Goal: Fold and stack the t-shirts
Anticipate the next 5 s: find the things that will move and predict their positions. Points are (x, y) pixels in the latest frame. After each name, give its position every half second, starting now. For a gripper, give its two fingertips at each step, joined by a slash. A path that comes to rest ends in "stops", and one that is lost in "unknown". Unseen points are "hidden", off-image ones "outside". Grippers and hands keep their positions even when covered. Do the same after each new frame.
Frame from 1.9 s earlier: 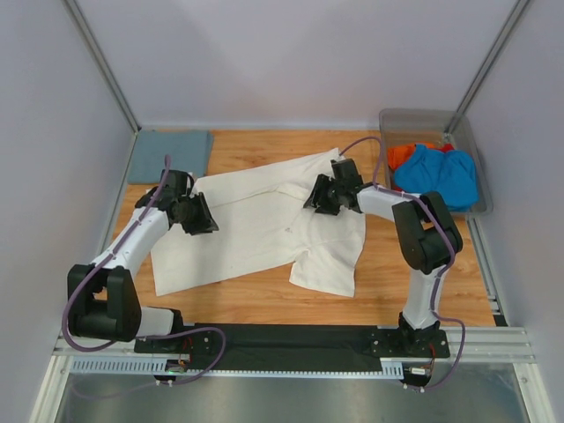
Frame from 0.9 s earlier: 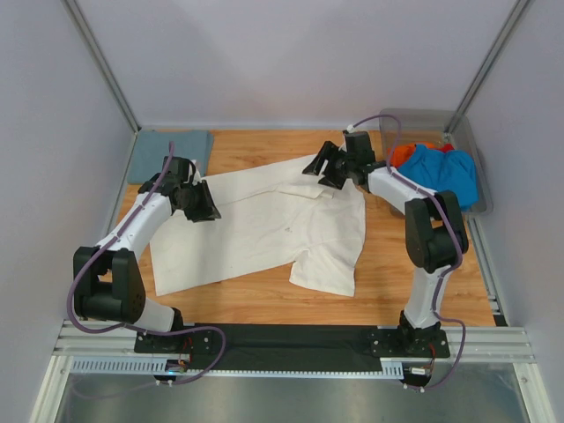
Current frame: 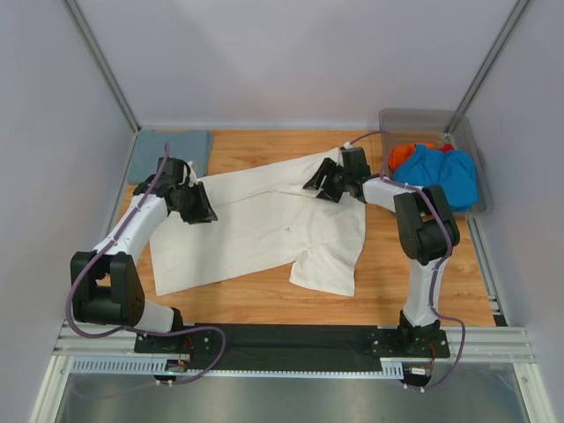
robot's left gripper: (212, 220)/(217, 218) (210, 220)/(215, 218) (210, 222)/(215, 220) (211, 222)/(216, 220) (211, 222)/(216, 220) (210, 222)/(215, 220) (209, 222)/(214, 220) (207, 223)/(211, 221) (238, 219)/(242, 217) (282, 209)/(287, 207) (289, 207)/(295, 206)
robot's right gripper: (305, 187)/(316, 195) (300, 179)/(305, 184) (294, 163)/(299, 173) (301, 173)/(307, 176) (299, 173)/(307, 176) (298, 186)/(301, 188) (296, 182)/(296, 182) (295, 196)/(295, 197) (310, 187)/(322, 203) (328, 190)/(339, 197) (326, 188)/(337, 197)

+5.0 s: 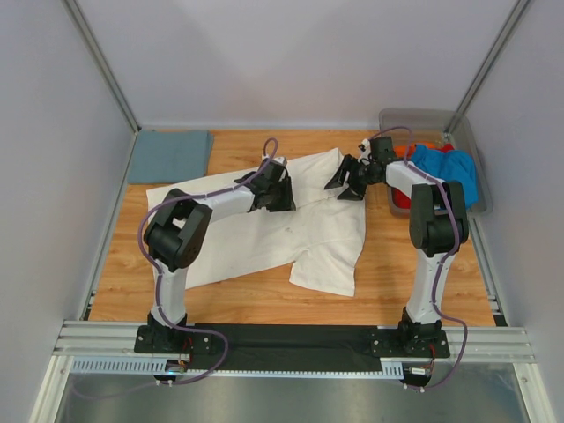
robot's left gripper: (288, 209)/(295, 208) (290, 205)/(298, 205) (287, 208)/(296, 209) (290, 208)/(292, 209) (290, 206)/(291, 206) (287, 203)/(287, 203) (278, 209)/(278, 209) (281, 213)/(282, 213) (237, 195)/(245, 194) (186, 196)/(190, 194) (174, 203)/(178, 201)
robot's right gripper: (326, 188)/(338, 197) (325, 189)/(335, 197) (324, 186)/(333, 194) (323, 186)/(331, 193) (323, 190)/(328, 195) (325, 195)/(325, 195) (318, 210)/(318, 210) (324, 214)/(325, 215) (330, 157)/(344, 165) (332, 156)/(343, 162) (338, 151)/(340, 153)

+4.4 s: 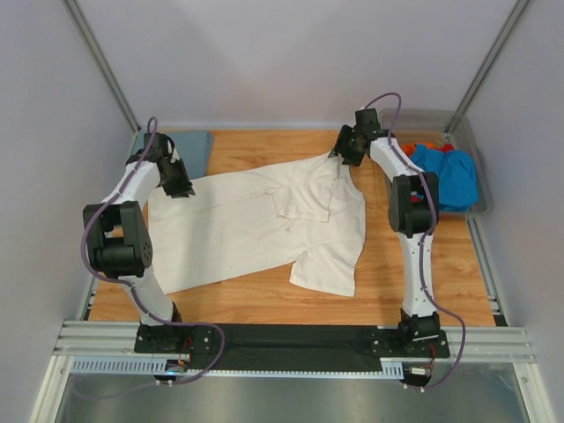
robot's left gripper: (190, 195)/(195, 193) (175, 201)/(179, 199) (171, 210)/(175, 208) (162, 207)/(172, 202) (163, 272)/(168, 266) (158, 296)/(163, 282) (164, 294)/(166, 284) (166, 287)/(167, 286) (167, 286)/(167, 286) (165, 287)/(165, 287) (161, 291)/(161, 291)
robot's right gripper: (332, 156)/(344, 162) (336, 150)/(342, 153) (344, 152)/(344, 152) (345, 145)/(362, 155) (316, 208)/(338, 211) (326, 232)/(349, 235) (331, 231)/(353, 236) (345, 260)/(360, 267) (349, 267)/(362, 275) (350, 274)/(350, 274) (358, 271)/(358, 271)

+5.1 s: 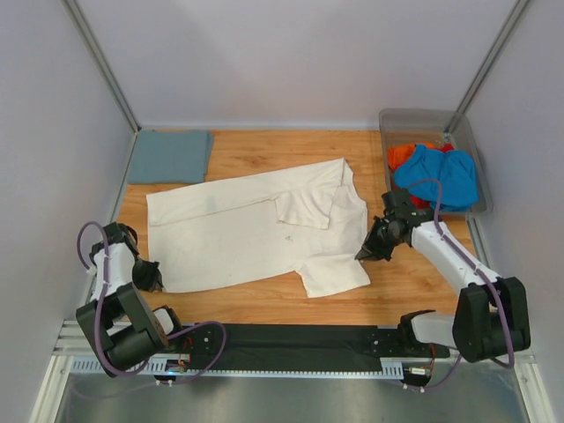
cream t-shirt: (263, 229) (257, 217) (255, 210) stops
robot's left gripper: (160, 289)/(160, 289) (153, 270)/(153, 270) (154, 256)/(154, 256) (153, 242)/(153, 242) (156, 235)/(156, 235) (156, 234)/(156, 234) (139, 235)/(153, 218) (186, 236)/(192, 228) (182, 237)/(183, 235) (167, 245)/(170, 242) (143, 250)/(150, 241)
robot's right gripper: (357, 257)/(357, 257) (353, 214)/(353, 214) (348, 190)/(348, 190) (343, 180)/(343, 180) (343, 178)/(343, 178) (340, 179)/(340, 179) (338, 163)/(348, 169) (266, 204)/(270, 205) (262, 218)/(263, 218) (262, 219)/(263, 219) (265, 224)/(266, 224)

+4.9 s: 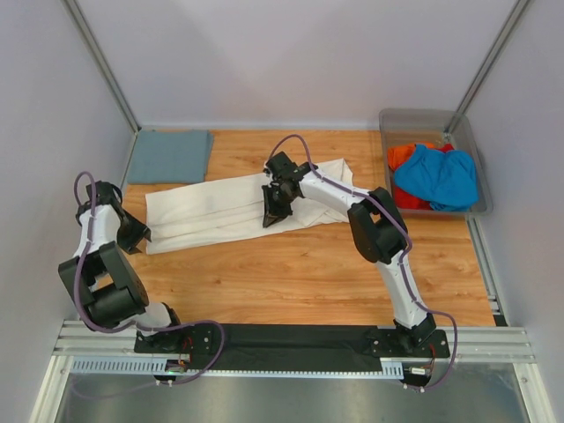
robot's left gripper: (142, 250)/(150, 241) (150, 253)/(155, 246) (151, 254)/(155, 247) (151, 255)/(151, 255) (155, 248)/(156, 246) (166, 243)/(166, 243) (167, 242)/(167, 242) (168, 246)/(168, 246) (167, 246)/(167, 246) (162, 237)/(164, 235) (148, 241)/(153, 236)
robot's right gripper: (265, 225)/(266, 225) (269, 222)/(269, 222) (268, 221)/(269, 221) (268, 220)/(269, 220) (269, 230)/(269, 230) (267, 229)/(267, 229) (256, 221)/(256, 221) (251, 213)/(251, 213) (258, 197)/(259, 198) (259, 206)/(268, 207) (259, 228)/(269, 229)

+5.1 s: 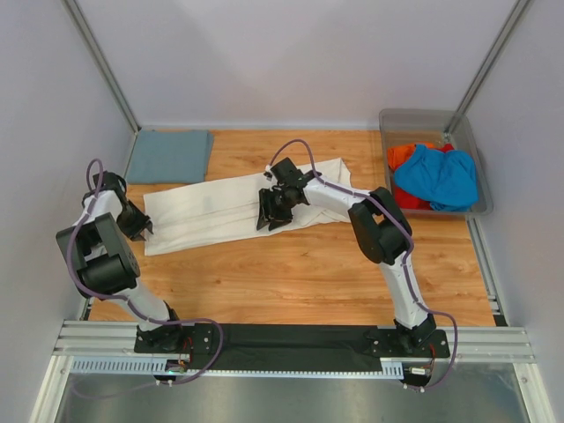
robot's left gripper: (146, 239)/(151, 233) (149, 240)/(154, 234) (151, 240)/(153, 238) (153, 240)/(153, 240) (153, 238)/(153, 238) (153, 239)/(153, 239) (151, 231)/(151, 231) (153, 232)/(153, 232) (166, 242)/(166, 242) (166, 247)/(166, 247) (165, 247)/(165, 247)
robot's right gripper: (259, 228)/(269, 229) (261, 226)/(273, 227) (300, 194)/(313, 200) (333, 200)/(339, 204) (340, 193)/(346, 197) (342, 196)/(346, 198) (340, 186)/(340, 186) (336, 181)/(342, 186) (346, 198)/(357, 203) (352, 208)/(352, 208) (360, 198)/(360, 198)

